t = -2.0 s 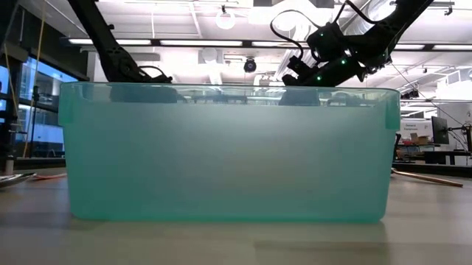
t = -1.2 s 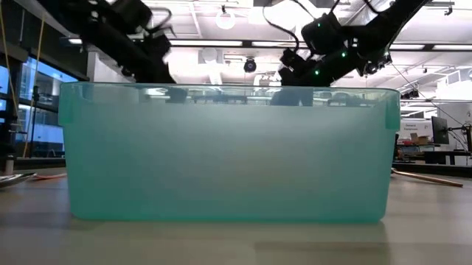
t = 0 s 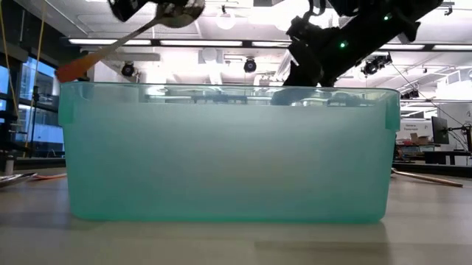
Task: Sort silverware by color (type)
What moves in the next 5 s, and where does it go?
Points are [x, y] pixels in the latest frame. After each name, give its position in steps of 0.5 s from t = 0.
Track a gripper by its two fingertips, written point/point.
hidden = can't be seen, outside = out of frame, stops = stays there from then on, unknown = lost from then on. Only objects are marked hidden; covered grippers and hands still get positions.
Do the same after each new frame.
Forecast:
translucent teal plastic bin: [229, 151] [229, 151] [221, 151] [210, 151] stops
orange-handled metal spoon: [133, 37] [202, 37] [247, 93] hidden hidden hidden hidden hidden hidden hidden hidden
robot's left gripper: outside outside [295, 40]/[295, 40] [294, 72]/[300, 69] [289, 22]/[289, 22] [273, 9]/[273, 9] [222, 56]/[222, 56] [196, 82]/[196, 82] [189, 96]/[189, 96] [187, 100]/[187, 100] [183, 110]/[183, 110]
robot's right gripper: [271, 103]/[271, 103] [270, 109]/[270, 109] [274, 114]/[274, 114] [275, 116]/[275, 116] [275, 123]/[275, 123] [282, 136]/[282, 136] [299, 148]/[299, 148] [325, 150]/[328, 148] [333, 155]/[332, 153] [338, 165]/[334, 163] [344, 175]/[341, 174]

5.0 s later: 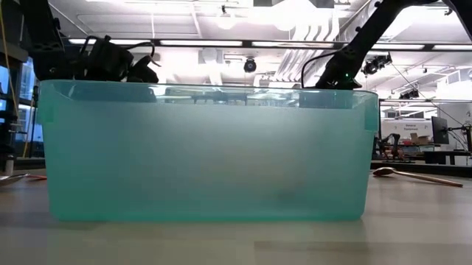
robot's right gripper: [344, 175]/[341, 174] [343, 174]/[343, 174] [308, 138]/[308, 138] [253, 119]/[253, 119] [238, 141]/[238, 141] [240, 148]/[240, 148] [238, 141]/[239, 141] [220, 120]/[220, 120] [244, 106]/[244, 106] [309, 119]/[309, 119] [371, 110]/[373, 114]

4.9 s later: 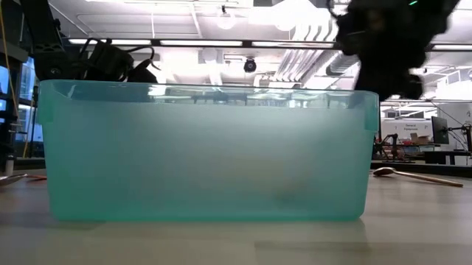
orange-handled metal spoon: hidden hidden hidden hidden hidden hidden [454, 81] [355, 64] [263, 77] [240, 127] [232, 138]
robot's left gripper: [181, 113]/[181, 113] [181, 116]/[181, 116] [180, 117]/[180, 117] [181, 118]/[181, 118] [179, 123]/[179, 123] [178, 122]/[178, 122] [181, 118]/[181, 118] stops
robot's right gripper: [352, 113]/[353, 115] [470, 96]/[465, 113] outside outside outside outside outside outside [224, 45]/[224, 45] [207, 89]/[207, 89] [199, 107]/[199, 109]

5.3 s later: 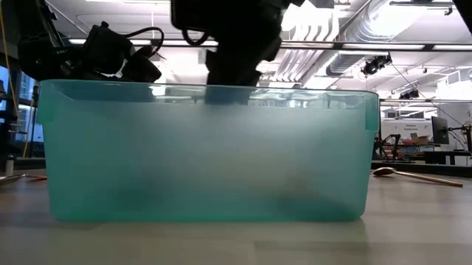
shiny silver utensil: [10, 180] [10, 180] [10, 180] [10, 180] [10, 180] [10, 180] [20, 175] [67, 149] [114, 123] [165, 104] [220, 107]
robot's left gripper: [185, 112]/[185, 112] [184, 114]/[184, 114] [183, 114]/[183, 114] [162, 105]/[162, 105] [42, 87]/[40, 85] outside outside outside outside [179, 83]/[180, 80] [227, 98]/[228, 96]
robot's right gripper: [212, 98]/[210, 109] [212, 80]/[212, 80] [204, 80]/[204, 80] [267, 77]/[267, 77] [274, 70]/[274, 70] [269, 65]/[269, 65] [269, 64]/[269, 64] [269, 64]/[269, 64] [269, 64]/[269, 64] [269, 65]/[269, 65] [298, 68]/[298, 68]

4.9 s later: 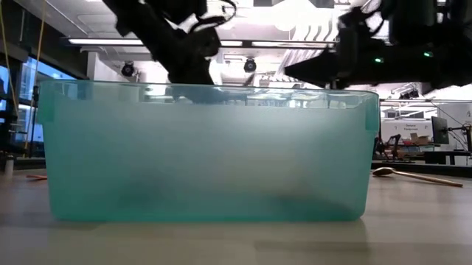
robot's left gripper: [221, 93]/[222, 91] [238, 127]/[239, 127] [231, 148]/[232, 148] [238, 126]/[238, 125] [210, 95]/[210, 95] [189, 103]/[189, 103] [183, 108]/[183, 108] [183, 109]/[183, 109] [180, 113]/[180, 113] [176, 117]/[176, 117] [176, 117]/[176, 117]
robot's right gripper: [284, 71]/[284, 71] [311, 74]/[311, 74] [310, 76]/[310, 76] [297, 69]/[297, 69] [278, 88]/[278, 88] [297, 124]/[297, 124] [338, 145]/[343, 145] [345, 167]/[353, 167] [343, 169]/[348, 169] stops

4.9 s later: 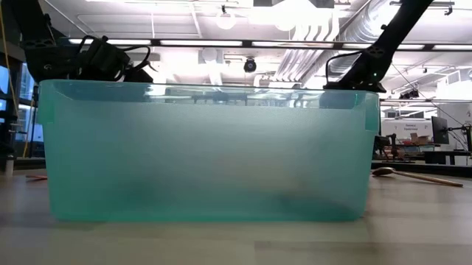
translucent teal plastic bin: [207, 151] [207, 151] [207, 151] [207, 151] [207, 151] [210, 151] [215, 151] [215, 151] [223, 151] [228, 151] [228, 151]
robot's left gripper: [176, 117]/[176, 117] [176, 117]/[176, 117] [171, 121]/[171, 121] [172, 118]/[172, 118] [171, 120]/[171, 120] [169, 125]/[169, 125] [172, 128]/[172, 128] [170, 133]/[170, 133] stops
robot's right gripper: [344, 170]/[347, 171] [345, 171]/[345, 171] [324, 134]/[324, 134] [291, 87]/[291, 87] [204, 80]/[204, 80] [210, 160]/[210, 160] [193, 105]/[193, 105] [216, 143]/[216, 143] [213, 123]/[216, 129] [191, 87]/[191, 87] [217, 74]/[217, 74]

